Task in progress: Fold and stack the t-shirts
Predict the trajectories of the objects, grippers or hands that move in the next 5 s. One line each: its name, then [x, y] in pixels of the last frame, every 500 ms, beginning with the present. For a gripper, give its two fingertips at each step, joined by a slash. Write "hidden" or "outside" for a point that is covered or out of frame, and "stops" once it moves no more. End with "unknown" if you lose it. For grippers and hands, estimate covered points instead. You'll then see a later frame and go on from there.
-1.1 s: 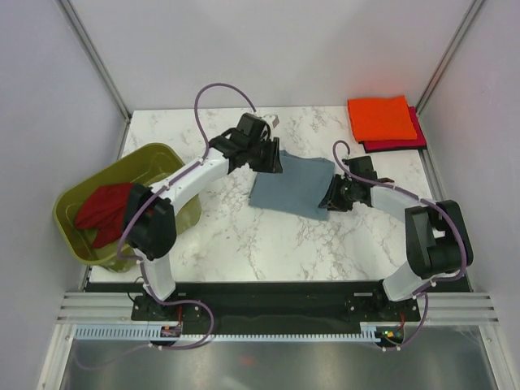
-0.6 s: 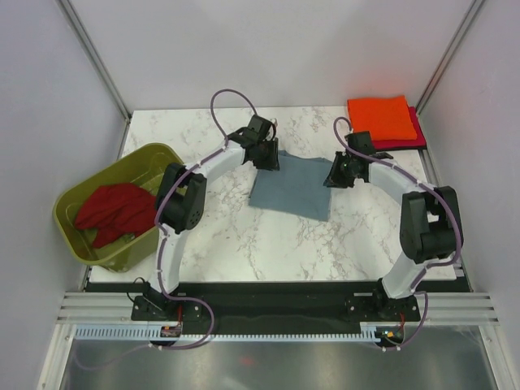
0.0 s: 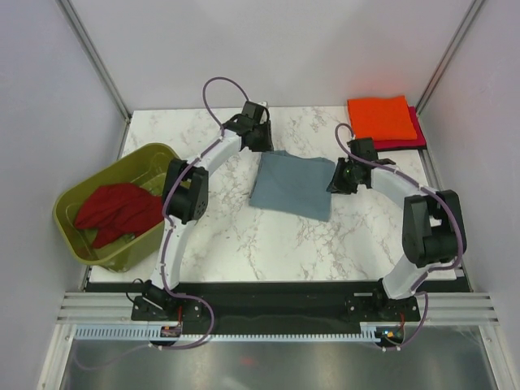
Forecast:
blue-gray folded t-shirt: [292, 184] [292, 184] [292, 184] [291, 184] [292, 183] [299, 178] [323, 163] [354, 128] [364, 123] [371, 120] [375, 116]
robot's left gripper: [268, 150]/[273, 150] [271, 162]/[277, 162] [260, 200]/[266, 200] [261, 161]/[268, 162] [250, 186]/[257, 187] [245, 189]/[252, 190] stops
robot's right gripper: [328, 190]/[331, 191] [326, 209]/[329, 211] [327, 189]/[337, 193] [322, 177]/[335, 181] [322, 170]/[328, 172] [332, 158]/[332, 158] [351, 136]/[351, 136] [366, 95]/[366, 95] [382, 91]/[382, 91] [395, 82]/[395, 82] [404, 82]/[404, 82]

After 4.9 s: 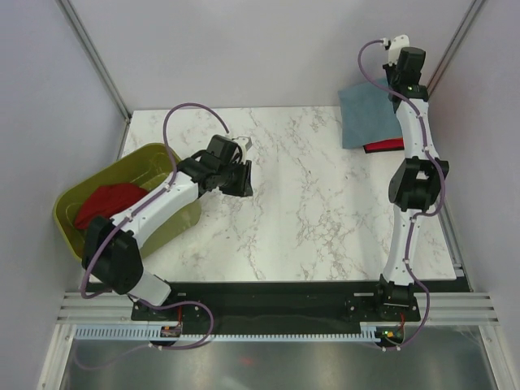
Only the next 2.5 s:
robot's left gripper: [245, 192]/[252, 193] [247, 194]/[254, 195] [248, 187]/[255, 189] [239, 174]/[252, 179] [230, 176]/[251, 186] [225, 176]/[247, 186]
robot's right gripper: [402, 77]/[402, 77] [406, 87]/[419, 84] [388, 91]/[416, 96] [339, 148]/[362, 156] [343, 169]/[367, 176] [345, 169]/[368, 176]

